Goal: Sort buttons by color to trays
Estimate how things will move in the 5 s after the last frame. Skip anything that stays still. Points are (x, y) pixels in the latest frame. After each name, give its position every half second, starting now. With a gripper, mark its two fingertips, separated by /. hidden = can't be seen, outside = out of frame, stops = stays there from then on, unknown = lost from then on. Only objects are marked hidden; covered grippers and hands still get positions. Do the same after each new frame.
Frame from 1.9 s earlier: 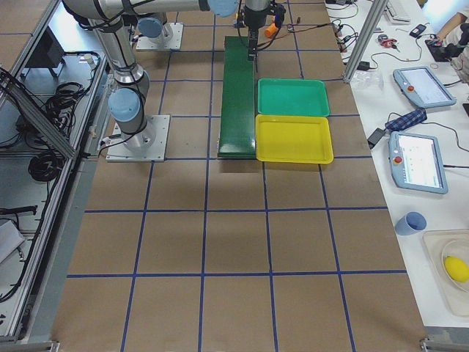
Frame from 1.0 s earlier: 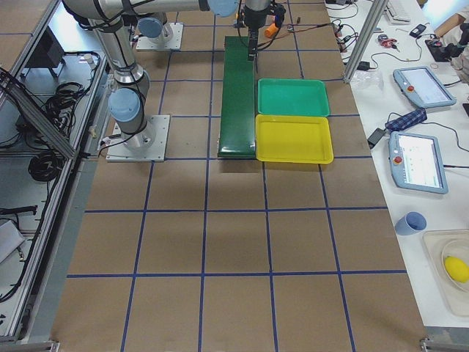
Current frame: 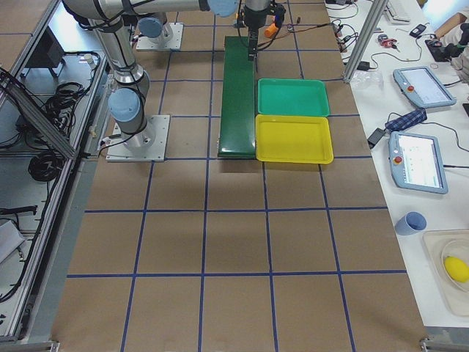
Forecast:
robot's left gripper: outside outside outside outside outside outside/(272, 3) (275, 3)/(277, 11) (276, 8)/(279, 16) (276, 11)/(279, 19) stops

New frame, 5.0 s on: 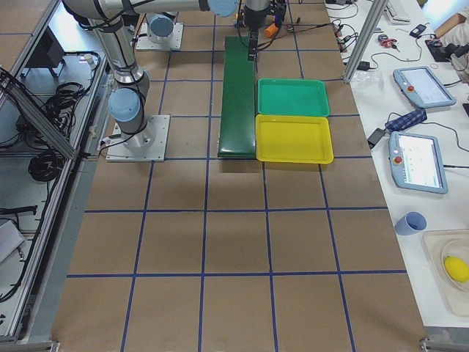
orange cylinder with white print: hidden hidden hidden hidden hidden (267, 18) (258, 24) (249, 31) (242, 37) (241, 41) (241, 42)
robot's left gripper: (276, 12)/(279, 20) (275, 13)/(278, 21) (274, 15)/(277, 23) (274, 15)/(277, 22) (274, 9)/(276, 17) (264, 10)/(264, 18) (252, 21)/(250, 29) (245, 29)/(242, 37) (243, 31)/(240, 39) (242, 31)/(239, 40) (250, 20)/(248, 28)

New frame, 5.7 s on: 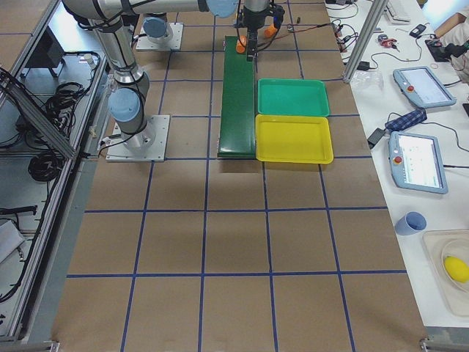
orange cylinder with white print: (241, 45) (241, 47) (241, 49) (241, 52) (241, 55) (241, 57) (240, 60) (240, 62) (240, 65) (240, 67) (240, 70)
plain orange cylinder: (271, 30) (271, 30) (270, 30) (269, 29) hidden hidden hidden hidden hidden (240, 44) (240, 46)
robot's left gripper: (261, 9)/(264, 18) (266, 16)/(273, 23) (267, 22)/(275, 29) (268, 27)/(274, 33) (267, 25)/(272, 29) (265, 20)/(271, 22) (252, 25)/(260, 26) (240, 34)/(248, 35) (236, 38)/(244, 40) (234, 34)/(249, 38) (240, 17)/(252, 24)

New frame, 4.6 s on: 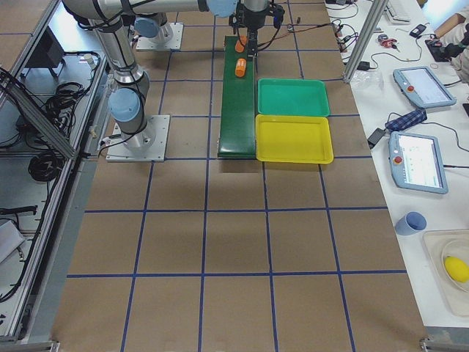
orange cylinder with white print: (240, 67) (240, 70) (240, 73) (240, 76) (240, 80) (240, 83) (240, 86) (240, 88) (239, 91) (239, 94) (239, 98)
plain orange cylinder: (240, 44) (240, 46) (240, 49) (240, 52) (240, 55) (240, 57) (240, 60) (240, 63) (240, 65) (240, 67) (240, 71)
robot's left gripper: (235, 33)/(250, 37) (240, 15)/(253, 22) (243, 4)/(250, 13) (245, 4)/(247, 12) (245, 11)/(243, 19) (241, 17)/(239, 24) (239, 19)/(238, 27) (239, 24)/(238, 27) (245, 17)/(244, 20) (251, 16)/(250, 19) (249, 26)/(248, 29)

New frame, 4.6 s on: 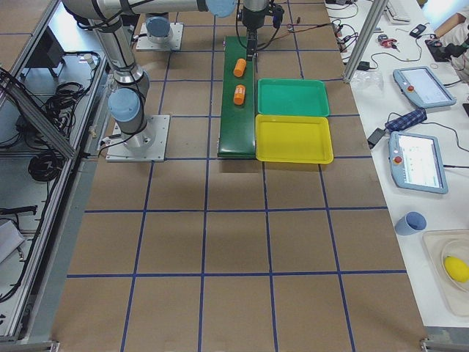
orange cylinder with white print: (239, 95) (239, 99) (239, 102) (239, 106) (239, 110) (239, 113) (239, 116) (239, 120) (239, 124) (239, 128) (239, 132)
plain orange cylinder: (240, 67) (240, 71) (240, 74) (240, 77) (240, 80) (239, 83) (239, 86) (239, 90) (239, 93) (239, 97) (239, 100)
small dark push button: hidden hidden (239, 38) (238, 40) (237, 42) (237, 44) (237, 47) (237, 49) (237, 52) (237, 55) (237, 57)
robot's left gripper: (251, 17)/(250, 20) (248, 28)/(247, 31) (242, 33)/(241, 36) (242, 30)/(240, 37) (248, 17)/(245, 25) (248, 3)/(248, 11) (247, 2)/(247, 10) (247, 8)/(247, 15) (248, 10)/(247, 18) stops
robot's right gripper: (250, 45)/(249, 60) (247, 43)/(246, 58) (242, 41)/(241, 57) (242, 41)/(241, 56) (241, 43)/(240, 58) (241, 42)/(240, 58) (241, 42)/(240, 58) (241, 42)/(240, 57) (242, 47)/(242, 61) (244, 54)/(245, 69) (244, 56)/(244, 71)

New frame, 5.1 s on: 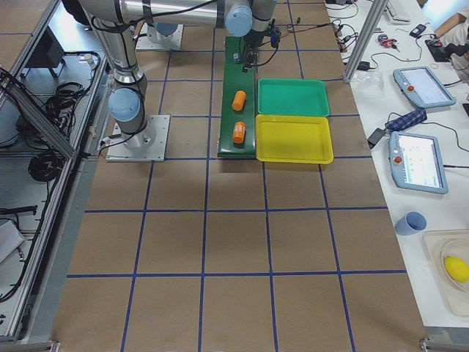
orange cylinder with white print: (239, 133) (239, 136) (239, 140) (239, 146) (239, 156) (239, 166) (235, 172) (232, 177) (229, 183) stops
plain orange cylinder: (239, 100) (239, 104) (239, 107) (239, 110) (239, 114) (239, 117) (239, 121) (238, 124) (238, 127) (238, 131) (238, 135)
small dark push button: (237, 58) (237, 61) (237, 63) (237, 66) (237, 69) (237, 71) (237, 74) (237, 77) (237, 79) (237, 83) (237, 86)
robot's left gripper: (247, 15)/(247, 20) (246, 16)/(246, 21) (246, 17)/(246, 19) (253, 10)/(252, 12) (255, 16)/(255, 19) (251, 28)/(251, 30) (248, 34)/(248, 36) (248, 32)/(249, 37) (254, 14)/(256, 21) (251, 1)/(255, 7) (249, 2)/(251, 9)
robot's right gripper: (244, 56)/(244, 71) (245, 59)/(246, 73) (246, 63)/(246, 78) (245, 65)/(245, 81) (247, 71)/(247, 86) (246, 74)/(246, 89) (246, 73)/(246, 88) (246, 73)/(246, 87) (245, 75)/(246, 89) (245, 76)/(246, 90) (244, 79)/(245, 92)

